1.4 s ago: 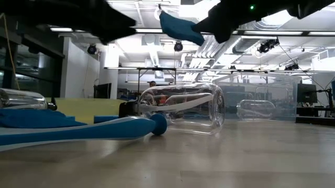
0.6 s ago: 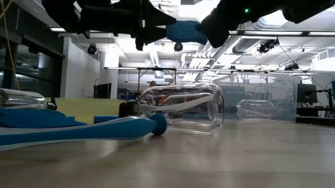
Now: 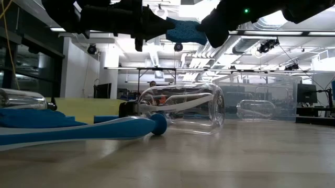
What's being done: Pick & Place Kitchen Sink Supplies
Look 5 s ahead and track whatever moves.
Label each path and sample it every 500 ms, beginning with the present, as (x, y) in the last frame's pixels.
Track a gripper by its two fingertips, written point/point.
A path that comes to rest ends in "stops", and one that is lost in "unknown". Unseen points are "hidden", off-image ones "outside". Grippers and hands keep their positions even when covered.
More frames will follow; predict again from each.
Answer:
blue sponge: (186, 31) (168, 44) (150, 56) (134, 68) (122, 81) (115, 92) hidden hidden hidden hidden hidden
robot's left gripper: (174, 28)/(175, 27) (173, 32)/(173, 32) (151, 51)/(151, 51) (122, 63)/(122, 63) (115, 77)/(116, 77) (108, 84)/(108, 84) (113, 92)/(113, 92) (113, 101)/(115, 102) (111, 101)/(120, 102) (117, 99)/(126, 99) (117, 89)/(126, 89)
robot's right gripper: (197, 27)/(197, 27) (201, 22)/(209, 18) (219, 18)/(231, 13) stops

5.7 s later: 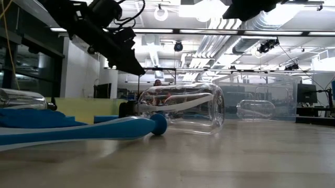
blue and white dish brush: (161, 115) (161, 115) (161, 115) (161, 115) (161, 115) (161, 115) (163, 114) (167, 106) (171, 86) (187, 67) (202, 48)
clear soap dispenser bottle: (187, 108) (187, 108) (187, 108) (188, 108) (188, 108) (189, 108) (198, 108) (221, 109) (234, 110) stops
robot's left gripper: (141, 75)/(144, 74) (144, 86)/(143, 87) (144, 103)/(143, 107) (151, 107)/(149, 111) (147, 112)/(143, 116) (146, 118)/(142, 122) (147, 117)/(145, 119) (158, 107)/(157, 109) (176, 82)/(176, 83) (196, 61)/(197, 61) (210, 41)/(211, 40)
robot's right gripper: (224, 16)/(236, 12) (225, 17)/(237, 13) (227, 18)/(238, 14) (226, 20)/(237, 16) (226, 22)/(237, 18) (225, 24)/(235, 20) (225, 24)/(235, 20) (225, 24)/(235, 20) (223, 29)/(231, 28) (229, 47)/(238, 46) (223, 33)/(233, 33)

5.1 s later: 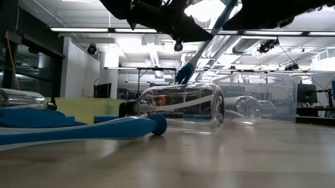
blue and white dish brush: (205, 44) (206, 43) (208, 41) (209, 41) (210, 41) (213, 41) (216, 42) (219, 42) (239, 38) (256, 24) (271, 8)
robot's left gripper: (212, 38)/(212, 37) (216, 32)/(216, 32) (215, 34)/(215, 33) (214, 35)/(215, 35) (215, 34)/(215, 33) (215, 32)/(215, 31) (215, 35)/(215, 33) (211, 42)/(212, 38) (186, 47)/(186, 43) (180, 65)/(180, 60) (179, 60)/(178, 55)
robot's right gripper: (223, 27)/(234, 27) (218, 10)/(228, 12) (224, 10)/(230, 11) (224, 8)/(226, 8) (219, 3)/(223, 5) (219, 2)/(221, 3) (219, 3)/(221, 3) (222, 8)/(225, 8) outside outside outside

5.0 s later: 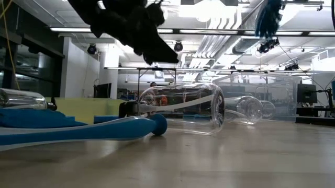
blue and white dish brush: (271, 8) (273, 1) hidden (317, 6) hidden hidden hidden hidden hidden hidden hidden
robot's left gripper: (179, 60)/(178, 55) (165, 33)/(164, 26) (164, 24)/(163, 17) (164, 24)/(162, 17) (164, 25)/(162, 17) (163, 26)/(162, 19) (163, 28)/(161, 20) (162, 29)/(161, 21) (162, 29)/(161, 21) (162, 29)/(161, 21) (157, 40)/(156, 33)

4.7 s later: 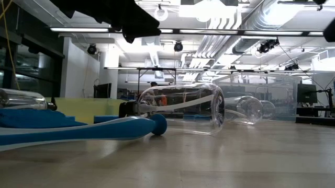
robot's left gripper: (161, 33)/(159, 25) (156, 42)/(155, 34) (162, 42)/(162, 36) (179, 49)/(180, 45) (179, 52)/(181, 48) (179, 54)/(181, 49) (177, 58)/(179, 54) stops
robot's right gripper: outside outside/(324, 47) (280, 74)/(280, 75) (249, 94)/(259, 92) (237, 92)/(251, 91) (237, 98)/(254, 96) (235, 100)/(253, 99) (233, 101)/(254, 101) (223, 103)/(245, 105) (222, 106)/(245, 108) (221, 112)/(244, 113)

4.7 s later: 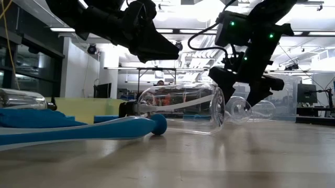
clear soap dispenser bottle: (231, 109) (231, 109) (230, 109) (226, 99) (220, 82) (215, 64) (219, 44) (218, 28) (216, 18) (217, 8) (211, 3)
robot's left gripper: (178, 57)/(179, 52) (178, 57)/(179, 51) (178, 57)/(179, 51) (178, 57)/(179, 51) (179, 55)/(180, 49) (181, 49)/(182, 42) (186, 25)/(188, 17) (186, 11)/(189, 3) (190, 10)/(191, 0) (190, 21)/outside (198, 3)/outside
robot's right gripper: (221, 110)/(245, 112) (221, 112)/(243, 113) (223, 113)/(243, 113) (223, 113)/(242, 112) (210, 98)/(227, 99) (210, 65)/(229, 64) (214, 46)/(233, 42) (216, 35)/(234, 31) (214, 25)/(233, 19) (212, 13)/(229, 9) outside

